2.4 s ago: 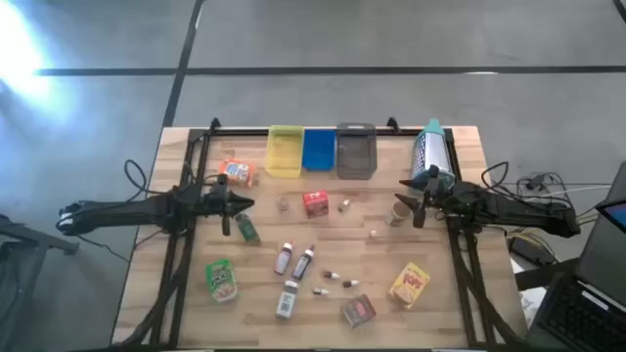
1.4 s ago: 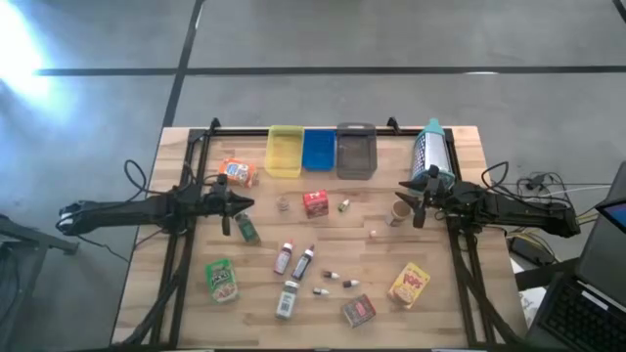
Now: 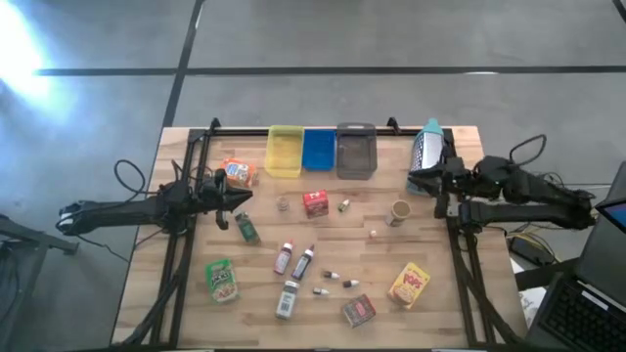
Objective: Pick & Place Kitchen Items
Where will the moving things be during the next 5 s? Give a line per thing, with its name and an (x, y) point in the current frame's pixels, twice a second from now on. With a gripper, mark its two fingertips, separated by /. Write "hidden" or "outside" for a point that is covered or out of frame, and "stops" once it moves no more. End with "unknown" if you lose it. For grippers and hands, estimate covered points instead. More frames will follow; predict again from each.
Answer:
robot's right gripper: (406, 179)/(407, 175) (404, 181)/(408, 168) (402, 195)/(405, 172) (399, 201)/(399, 178) (400, 201)/(401, 177) (404, 209)/(404, 188) (400, 219)/(400, 198) (398, 223)/(399, 202) stops

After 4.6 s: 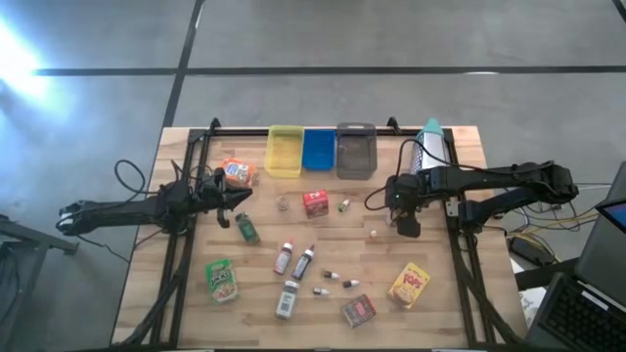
spice jar with tan lid: (397, 213) (397, 213) (397, 213) (392, 209) (377, 190) (362, 154) (355, 141) (349, 131) stops
robot's right gripper: (396, 222)/(397, 205) (396, 221)/(396, 205) (396, 221)/(396, 205) (393, 219)/(393, 203) (380, 198)/(380, 181) (364, 157)/(364, 141) (358, 138)/(360, 123) (350, 136)/(352, 122) (349, 137)/(350, 124) stops

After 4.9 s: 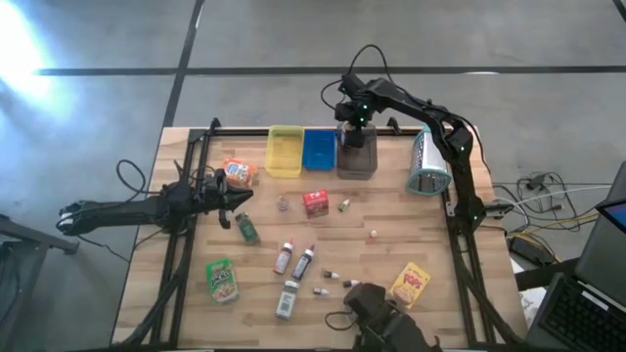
robot's right gripper: (346, 140)/(349, 128) (347, 142)/(350, 125) (347, 136)/(350, 119) (351, 123)/(354, 106) (362, 117)/(366, 97) (369, 130)/(371, 112) (369, 155)/(369, 140) (374, 183)/(372, 169) (378, 208)/(376, 194) (375, 223)/(375, 210) (376, 234)/(376, 222)

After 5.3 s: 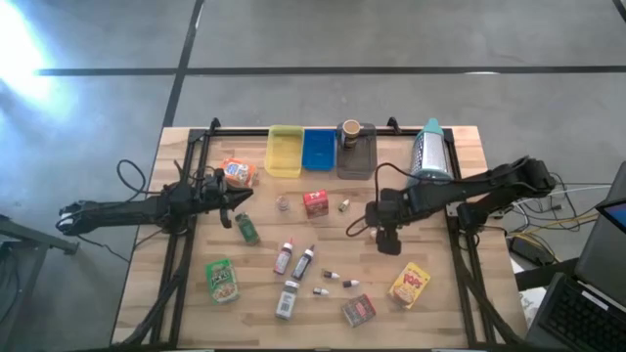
tiny bottle with white cap: (373, 235) (373, 235) (373, 235) (373, 235) (373, 235) (373, 235) (373, 235) (373, 235) (372, 234) (359, 217) (342, 176)
robot's right gripper: (377, 234)/(378, 222) (373, 235)/(373, 223) (371, 236)/(372, 225) (370, 236)/(372, 225) (372, 237)/(373, 226) (372, 234)/(372, 228) (371, 233)/(372, 229) (371, 233)/(372, 229) (370, 233)/(370, 229) (360, 217)/(360, 213) (341, 173)/(341, 169)

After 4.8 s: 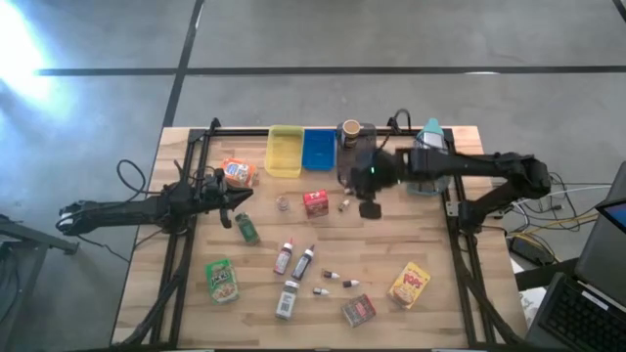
tiny bottle with white cap: (349, 192) (333, 157) (322, 141) (314, 135) (312, 138) (311, 139) stops
robot's right gripper: (347, 193)/(346, 190) (332, 154)/(332, 151) (321, 135)/(321, 132) (313, 137)/(313, 134) (311, 139)/(311, 137) (309, 137)/(309, 135) (313, 140)/(314, 138) (311, 141)/(312, 139) (313, 145)/(314, 142) (313, 145)/(314, 140) (313, 144)/(316, 134)

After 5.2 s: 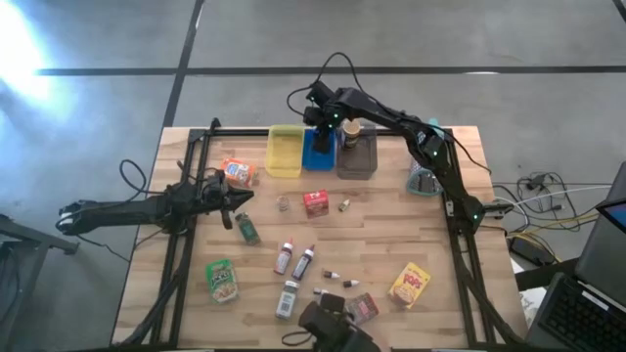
robot's left gripper: (255, 196)/(255, 197) (255, 196)/(255, 197) (255, 196)/(256, 197) (255, 196)/(256, 197) (255, 196)/(256, 197) (255, 195)/(256, 197) (254, 189)/(255, 191) (254, 185)/(254, 187) (267, 176)/(269, 187) (293, 175)/(294, 187) (310, 179)/(312, 196)
robot's right gripper: (314, 142)/(317, 132) (323, 138)/(324, 132) (332, 138)/(332, 137) (348, 148)/(348, 148) (375, 163)/(375, 163) (392, 178)/(392, 178) (394, 190)/(394, 190) (391, 200)/(391, 200) (403, 196)/(403, 196) stops

